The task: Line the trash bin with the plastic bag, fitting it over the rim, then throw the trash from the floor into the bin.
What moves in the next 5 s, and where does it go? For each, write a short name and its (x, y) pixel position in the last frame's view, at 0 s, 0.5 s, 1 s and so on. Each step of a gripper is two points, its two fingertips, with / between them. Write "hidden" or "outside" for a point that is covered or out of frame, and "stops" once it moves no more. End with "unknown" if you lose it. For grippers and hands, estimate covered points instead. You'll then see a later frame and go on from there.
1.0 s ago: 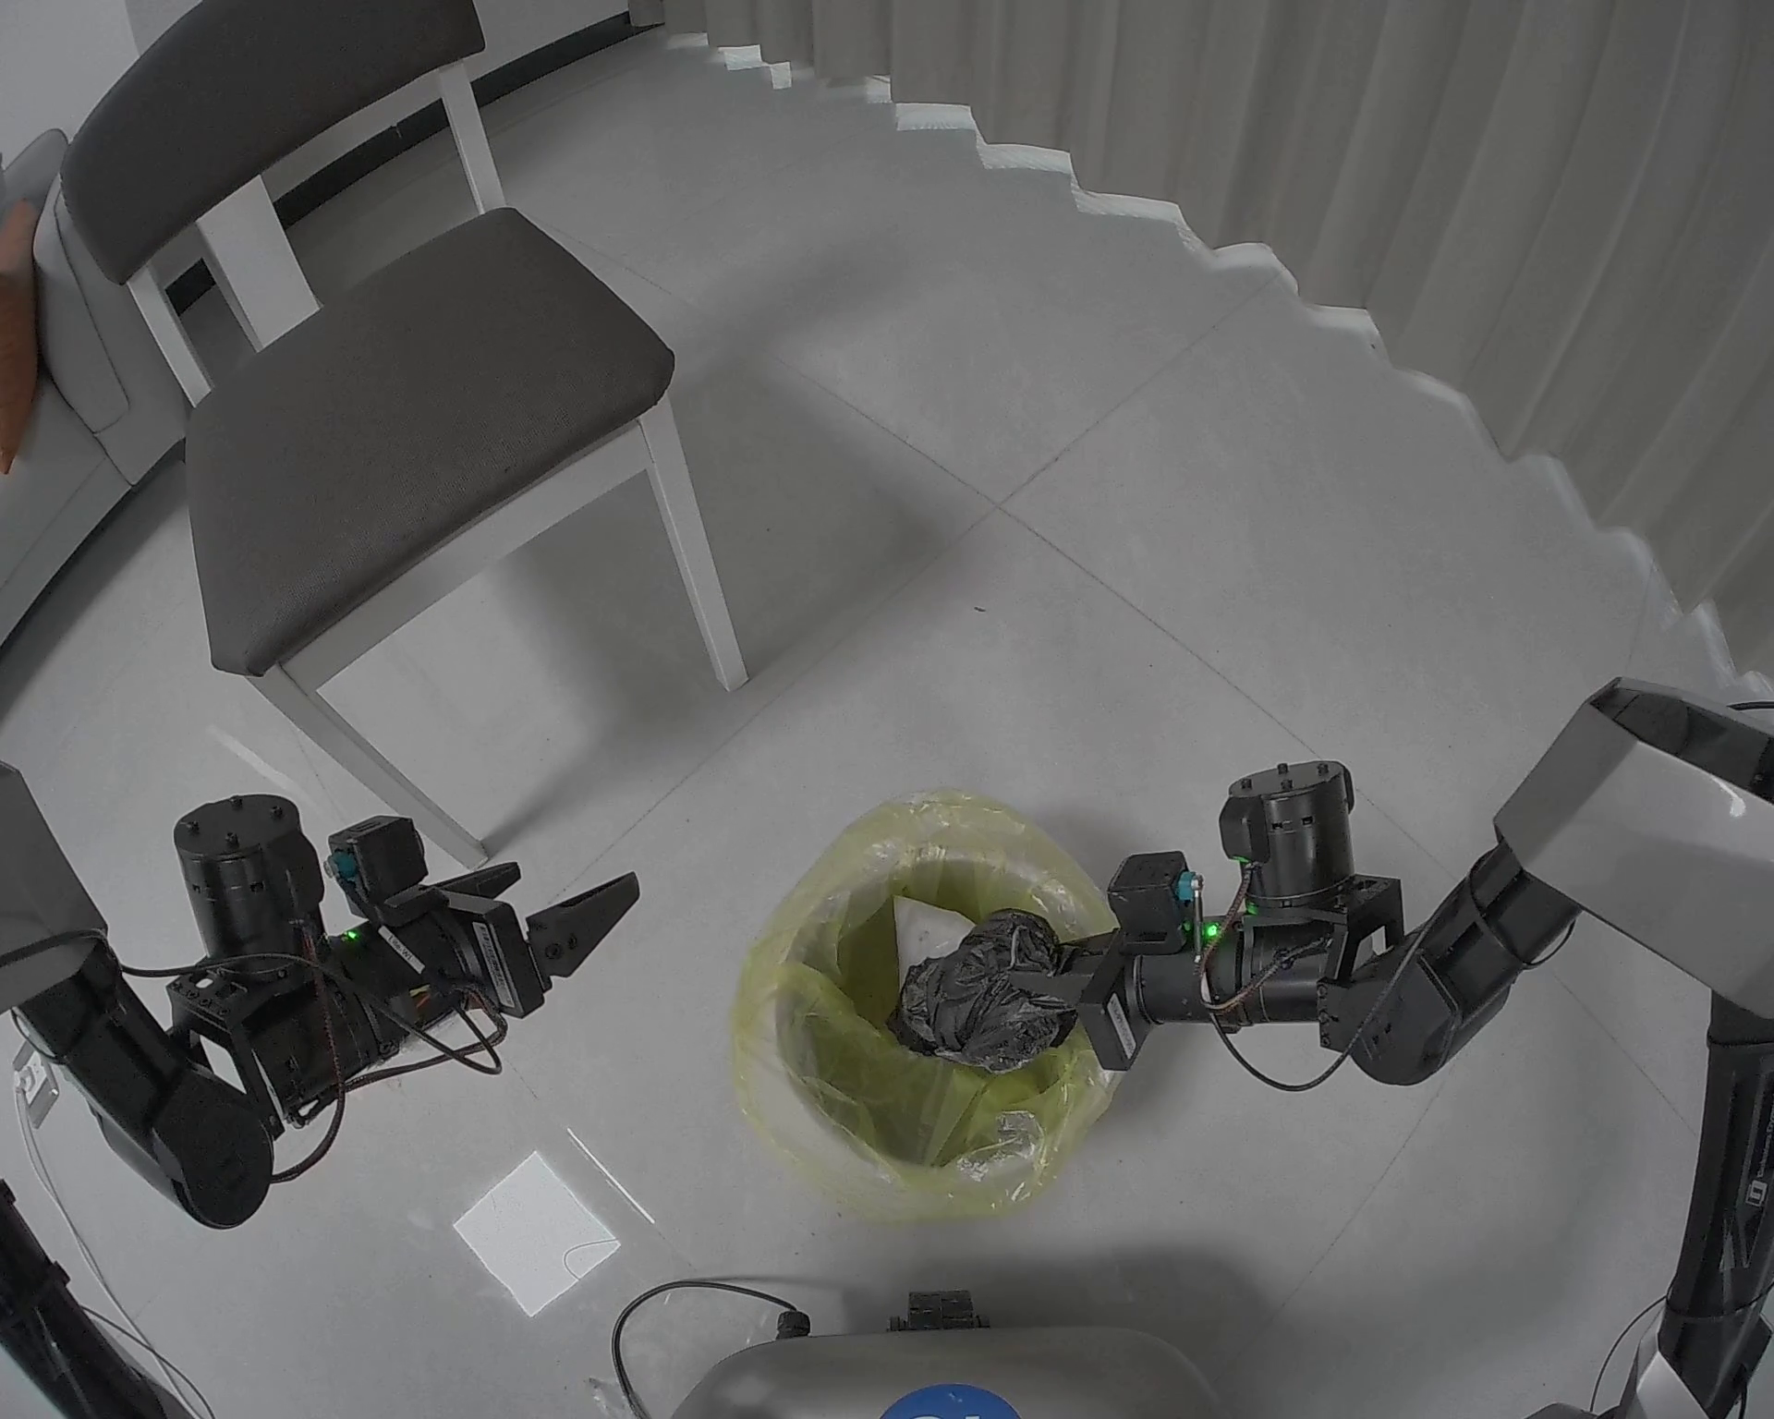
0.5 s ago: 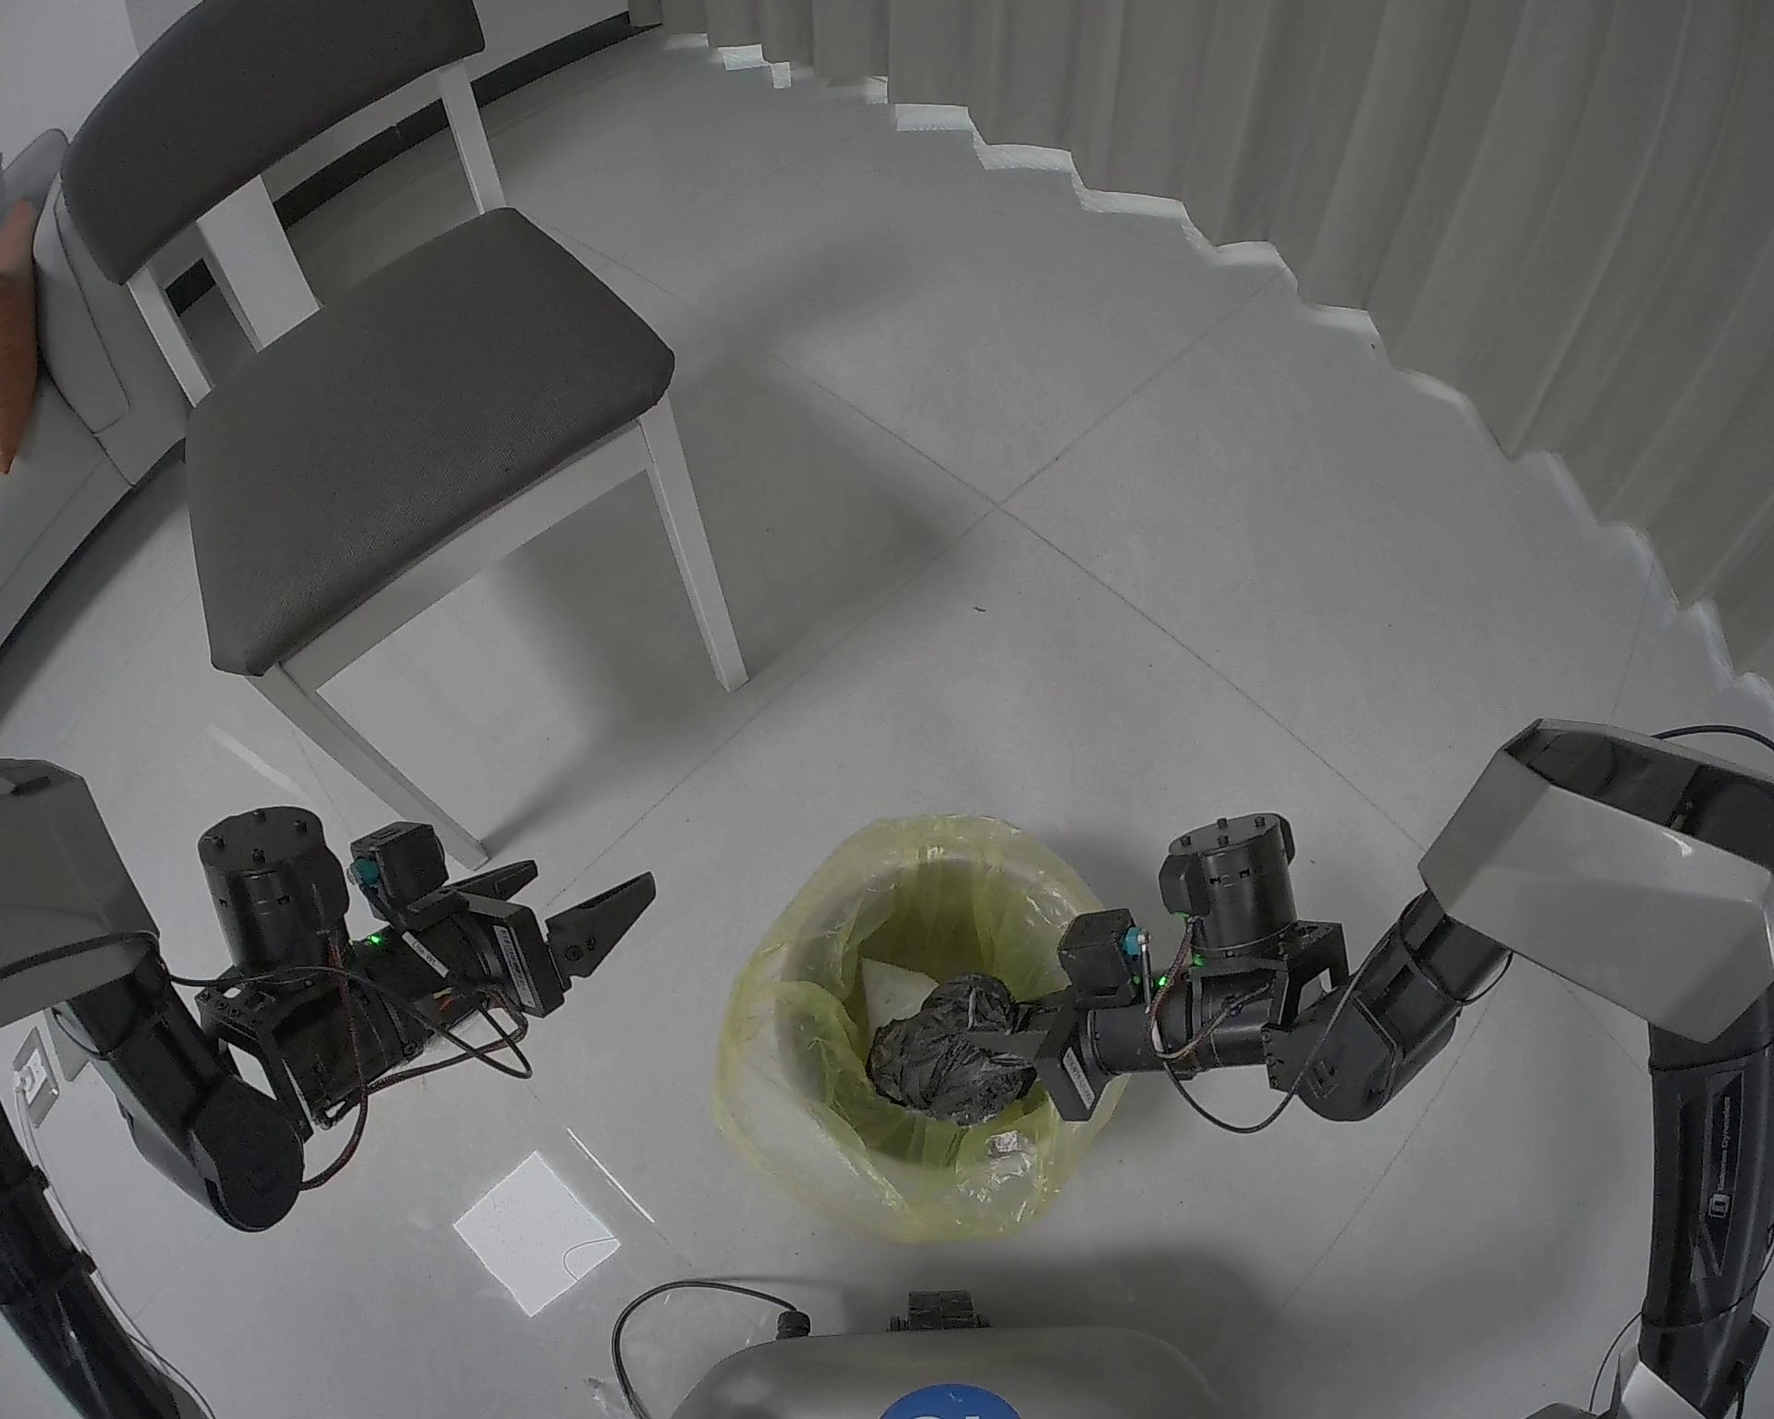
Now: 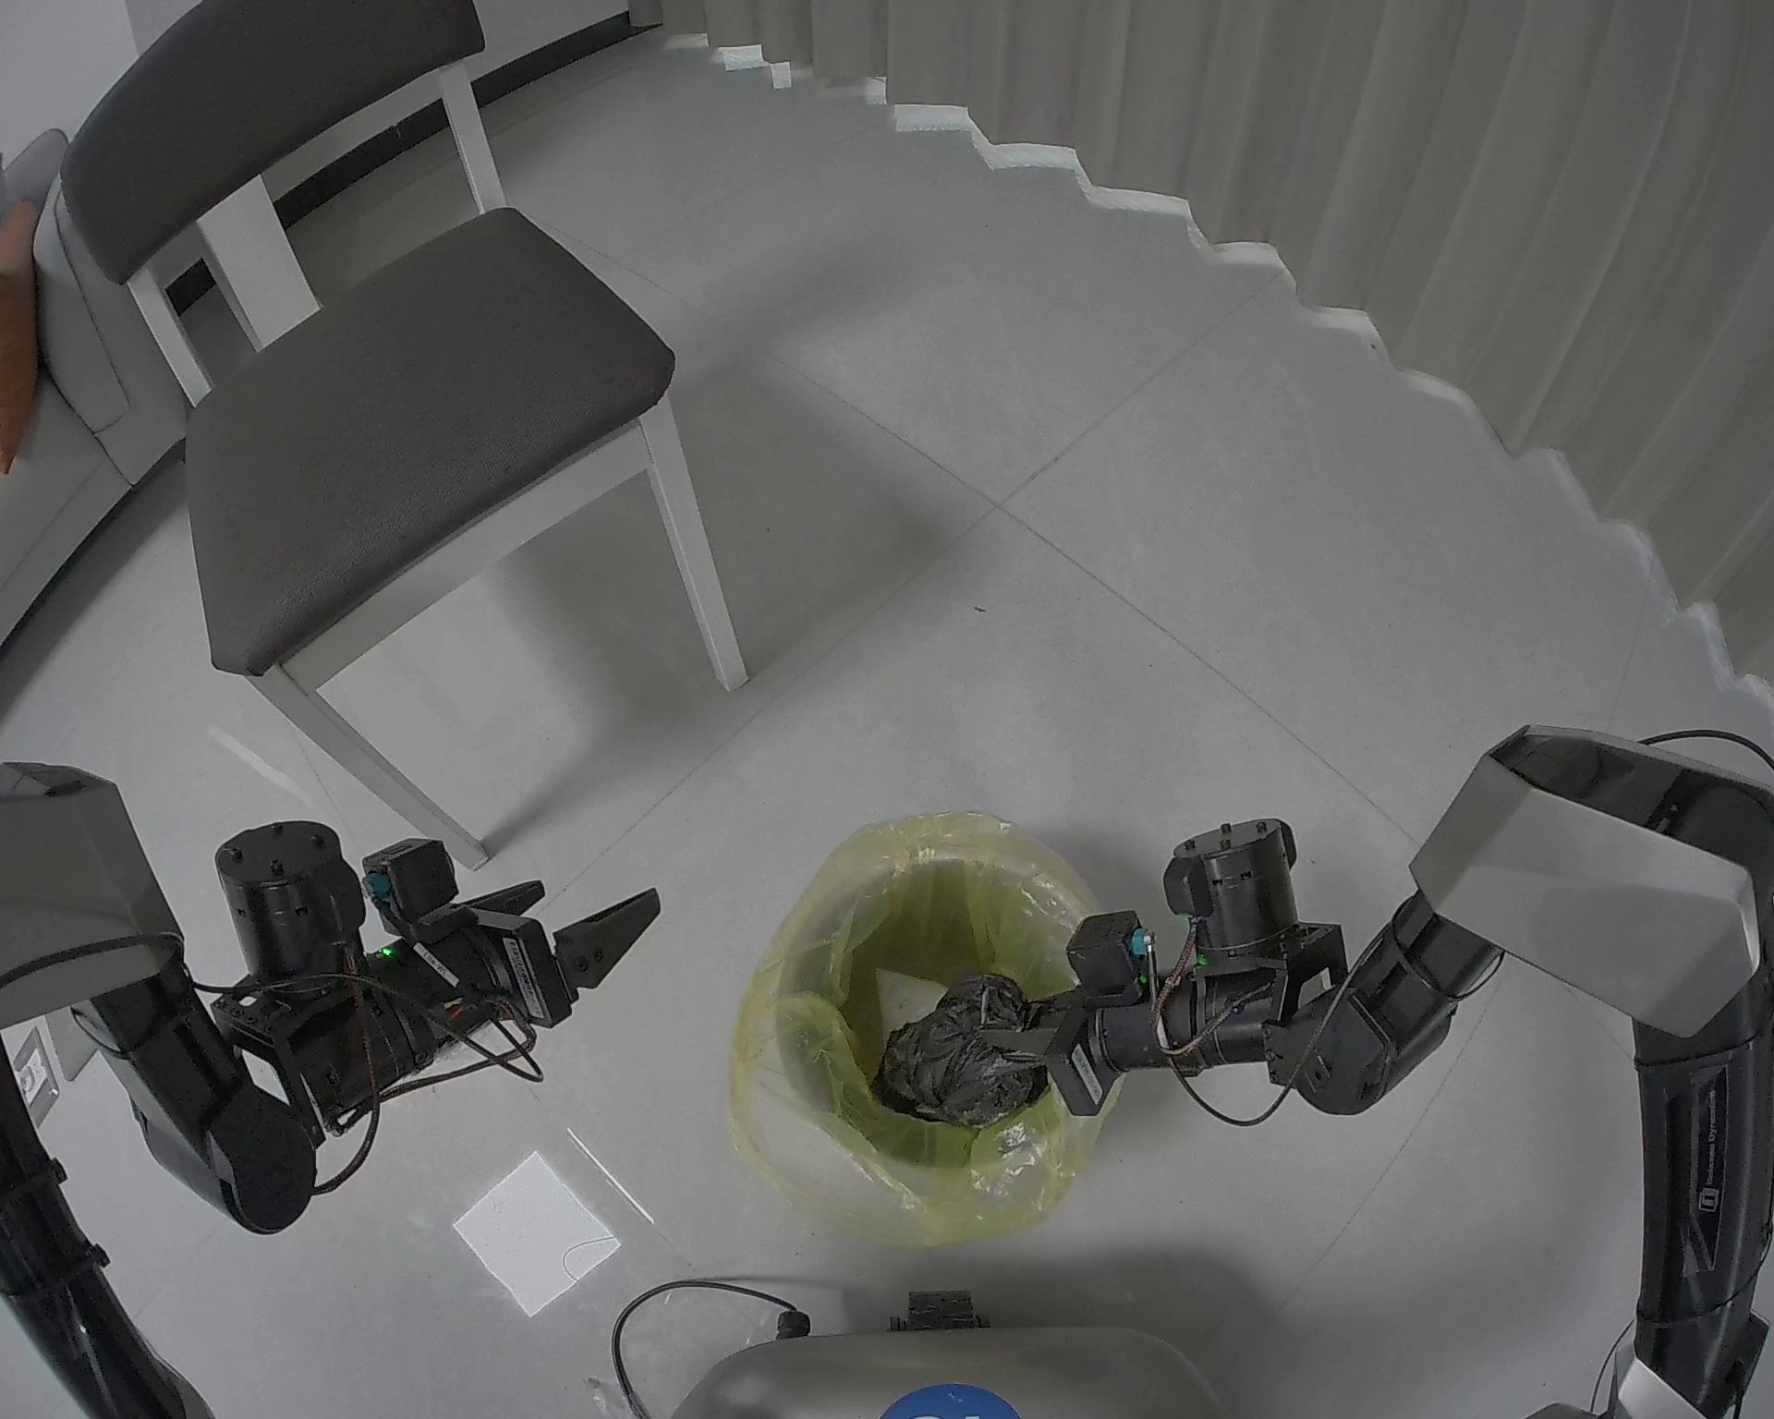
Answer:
robot's left gripper: (544, 900)/(655, 915) (561, 908)/(673, 925) (583, 955)/(694, 979) (662, 1037)/(774, 1073) (704, 1102)/(811, 1163) (698, 1116)/(803, 1179) (667, 1044)/(775, 1098) (690, 1020)/(798, 1067) (677, 1060)/(783, 1109) (670, 1079)/(775, 1129) (721, 1061)/(824, 1110)
robot's right gripper: (993, 1015)/(996, 1010) (985, 1014)/(989, 1009) (956, 1068)/(1020, 978) (989, 1047)/(1057, 948) (1135, 940)/(1212, 846) (1202, 925)/(1277, 830) (1206, 925)/(1281, 831) (1206, 924)/(1282, 828) (1207, 945)/(1282, 851) (1206, 939)/(1281, 846) (1207, 930)/(1282, 837)

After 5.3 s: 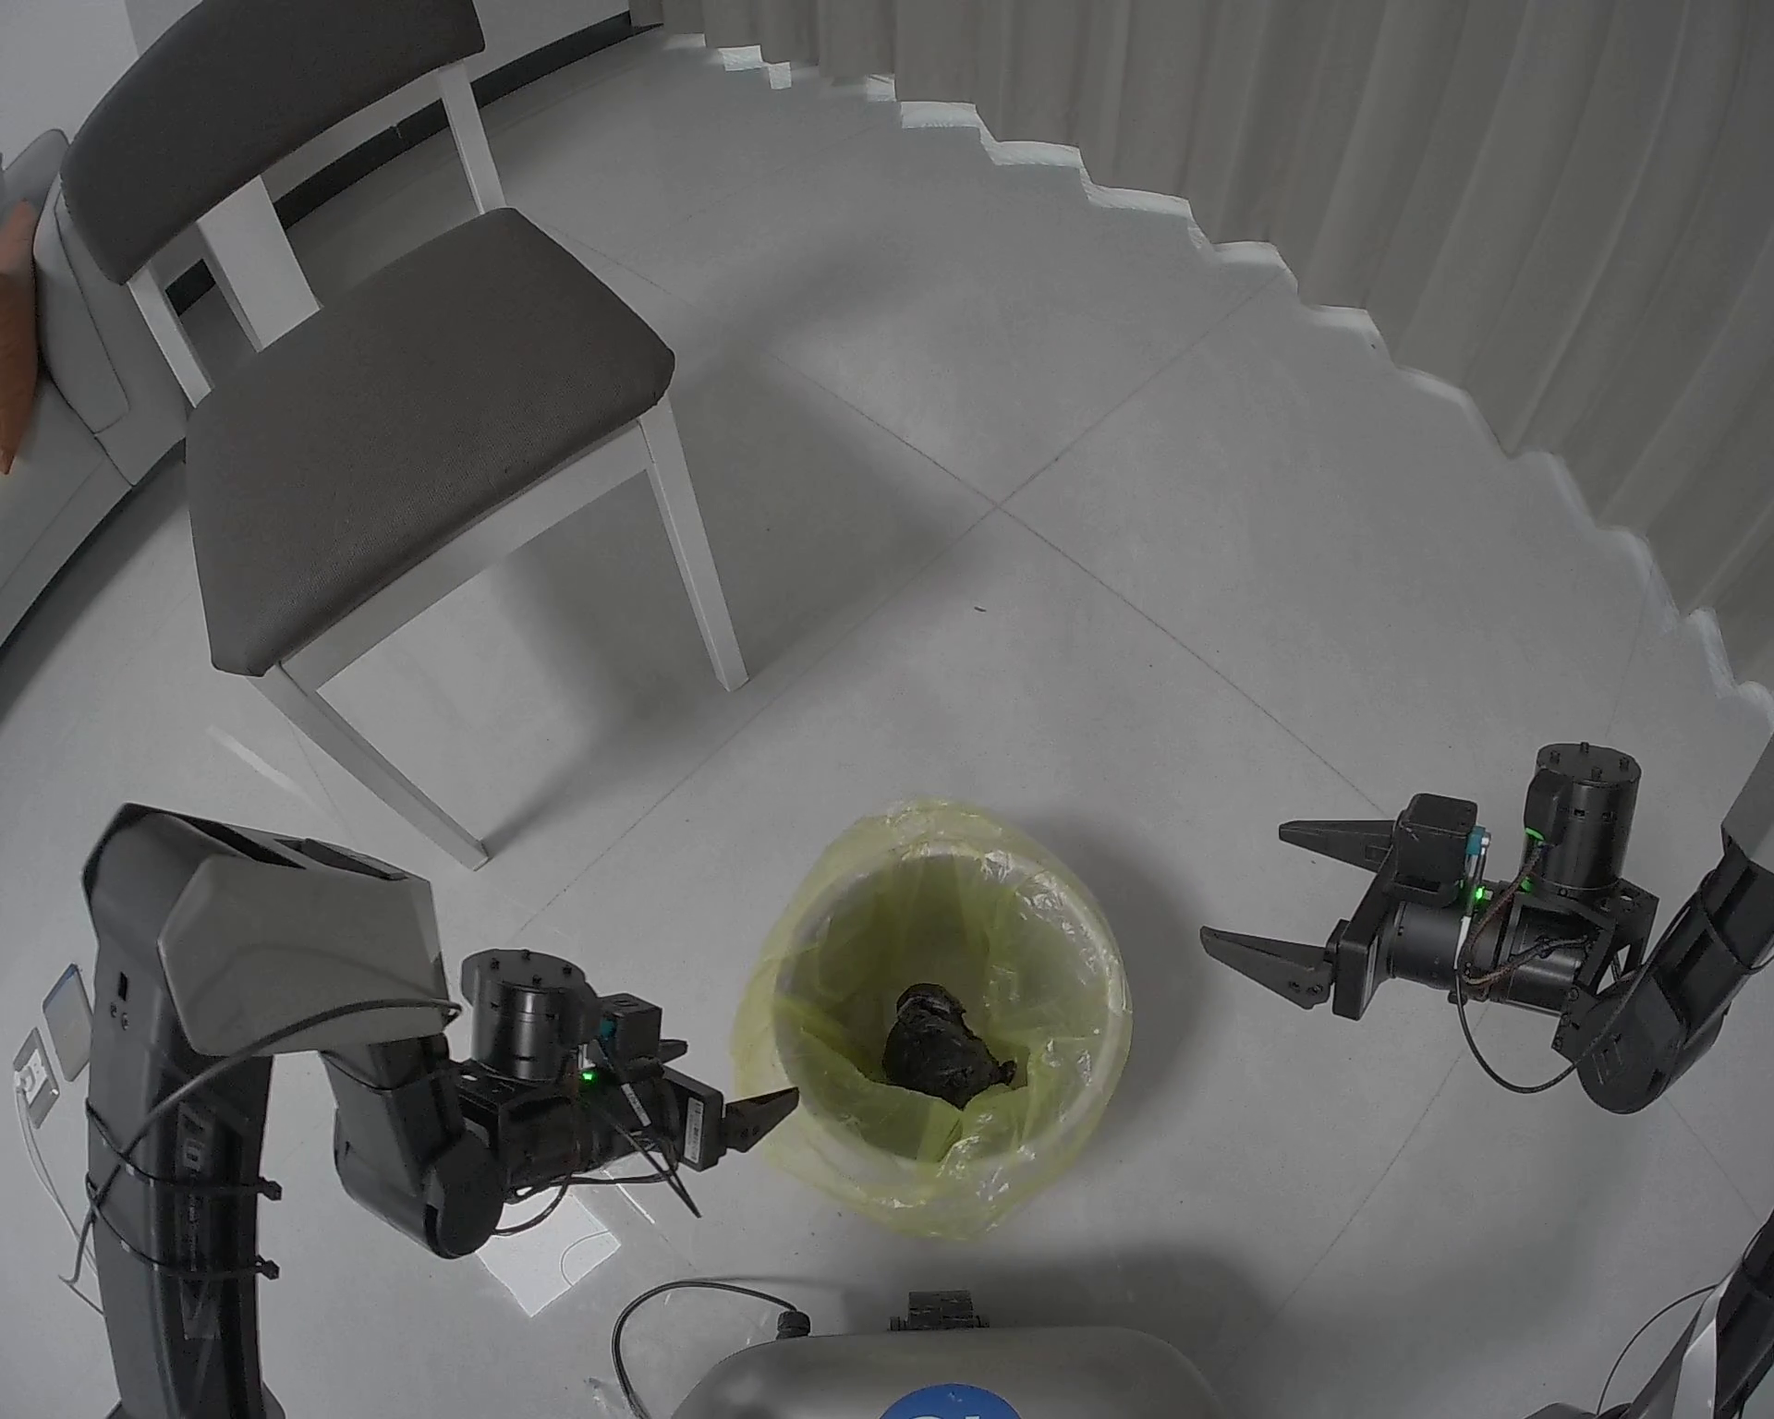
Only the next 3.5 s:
robot's left gripper: (686, 1058)/(792, 1108) (572, 1028)/(680, 1079) (483, 951)/(600, 1002) (378, 966)/(501, 1015) (217, 1020)/(326, 1096) (119, 1169)/(217, 1276) (106, 1183)/(229, 1267) (86, 1194)/(211, 1256)
robot's right gripper: (1217, 918)/(1293, 825) (1277, 894)/(1353, 798) (1424, 852)/(1502, 768) (1561, 1045)/(1630, 946) (1649, 1218)/(1716, 1085) (1617, 1263)/(1710, 1144) (1618, 1262)/(1719, 1140) (1638, 1228)/(1752, 1112)

